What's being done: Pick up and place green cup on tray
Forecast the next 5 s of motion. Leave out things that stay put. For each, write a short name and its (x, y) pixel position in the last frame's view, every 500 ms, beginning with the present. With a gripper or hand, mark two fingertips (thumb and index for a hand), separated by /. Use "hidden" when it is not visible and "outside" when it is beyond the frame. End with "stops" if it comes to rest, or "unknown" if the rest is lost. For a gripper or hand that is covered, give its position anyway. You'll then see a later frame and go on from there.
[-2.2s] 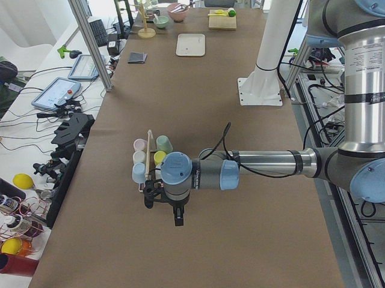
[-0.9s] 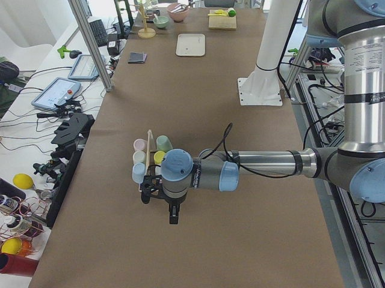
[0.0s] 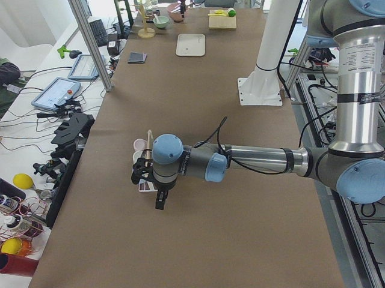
cream tray: (191, 45) (191, 45) (191, 45) (191, 45) (191, 45) (190, 45) (189, 46) (185, 45) (186, 60) (187, 78) (189, 83)
robot's left gripper: (161, 204)/(167, 183) (155, 183)/(164, 165) (154, 161)/(166, 150) (154, 145)/(169, 141) (150, 134)/(168, 137) (149, 129)/(166, 137) (157, 130)/(173, 140) (160, 134)/(173, 144) (158, 135)/(170, 144) (155, 135)/(165, 145) (154, 141)/(164, 151)
robot's right gripper: (183, 18)/(184, 12) (181, 33)/(183, 28) (189, 35)/(190, 31) (193, 34)/(194, 31) (193, 35)/(194, 32) (192, 36)/(193, 34) (192, 35)/(192, 35) (187, 34)/(187, 34) (182, 43)/(182, 43) (186, 64)/(186, 64) (188, 73)/(188, 73)

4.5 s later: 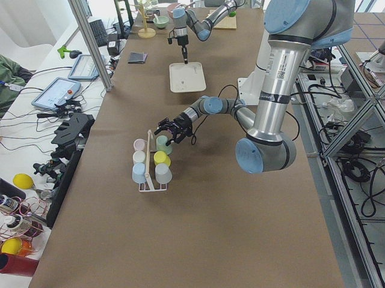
green cup: (164, 145) (163, 144) (163, 144) (162, 143) (161, 143) (161, 141) (162, 138) (163, 132) (161, 114) (161, 100) (162, 93)
cream tray: (187, 77) (188, 83) (190, 88) stops
robot's left gripper: (155, 135)/(166, 145) (154, 140)/(164, 150) (153, 143)/(164, 153) (154, 143)/(163, 153) (154, 144)/(162, 152) (154, 143)/(161, 150) (155, 140)/(162, 147) (156, 133)/(163, 142) (156, 119)/(162, 128) (154, 94)/(160, 104) (155, 85)/(161, 96)
robot's right gripper: (185, 62)/(185, 62) (188, 72)/(188, 72) (190, 74)/(190, 74) (185, 70)/(186, 68) (179, 50)/(181, 47) (186, 32)/(189, 29) (192, 15)/(193, 10) (194, 10)/(194, 4) stops

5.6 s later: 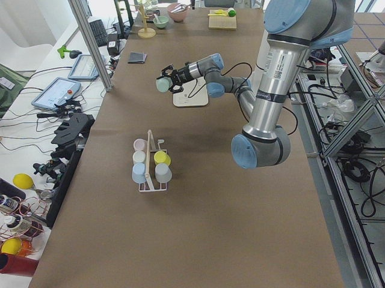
green cup: (164, 84) (169, 80) (174, 75) (177, 74) (179, 76) (182, 80) (185, 83) (187, 84) stops
human hand: outside outside (8, 37)/(13, 37) (31, 57)/(35, 56) (45, 69)/(50, 68) stops
robot's left gripper: (157, 80)/(163, 91) (163, 70)/(169, 79) (168, 68)/(176, 73) (171, 71)/(179, 72) (174, 74)/(182, 73) (176, 79)/(184, 76) (180, 81)/(189, 78) stops

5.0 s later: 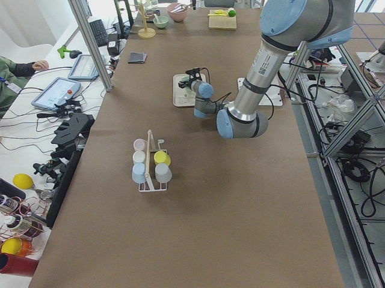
robot's left gripper: (181, 82)/(192, 79) (181, 85)/(192, 82) (183, 83)/(195, 80) (182, 77)/(194, 73) (169, 74)/(181, 71) (152, 86)/(164, 84) (139, 102)/(150, 100) (138, 108)/(149, 103) (135, 133)/(144, 120) (150, 177)/(155, 159) (172, 211)/(177, 190)

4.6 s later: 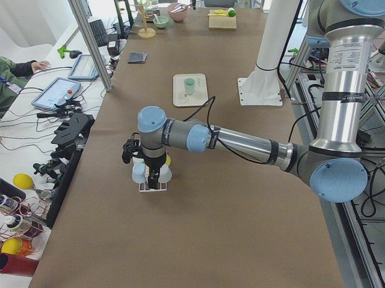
robot's left gripper: (154, 186)/(159, 167) (175, 214)/(180, 193) (180, 222)/(184, 200) (178, 219)/(183, 197) (178, 217)/(183, 195) (181, 221)/(185, 199) (186, 225)/(190, 202) stops

